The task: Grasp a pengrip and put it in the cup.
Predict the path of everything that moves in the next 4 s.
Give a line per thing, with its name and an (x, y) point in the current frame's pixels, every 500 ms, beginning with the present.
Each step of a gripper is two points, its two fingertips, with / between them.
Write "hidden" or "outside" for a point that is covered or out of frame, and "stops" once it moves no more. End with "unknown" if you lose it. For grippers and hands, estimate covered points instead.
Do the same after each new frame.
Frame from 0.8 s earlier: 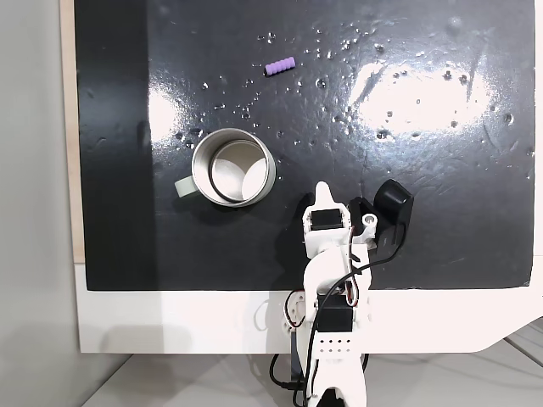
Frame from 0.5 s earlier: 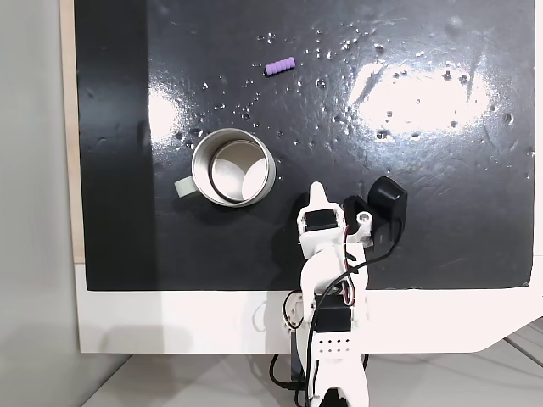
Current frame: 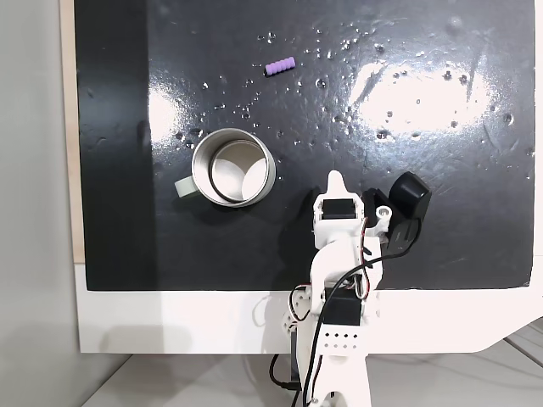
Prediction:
gripper: (337, 174)/(337, 174) (348, 114)/(348, 114) (335, 80)/(335, 80) (304, 69)/(305, 42) (292, 79)/(293, 50) (280, 83)/(281, 56) (281, 85)/(281, 84) (307, 82)/(307, 80) (258, 134)/(257, 132)

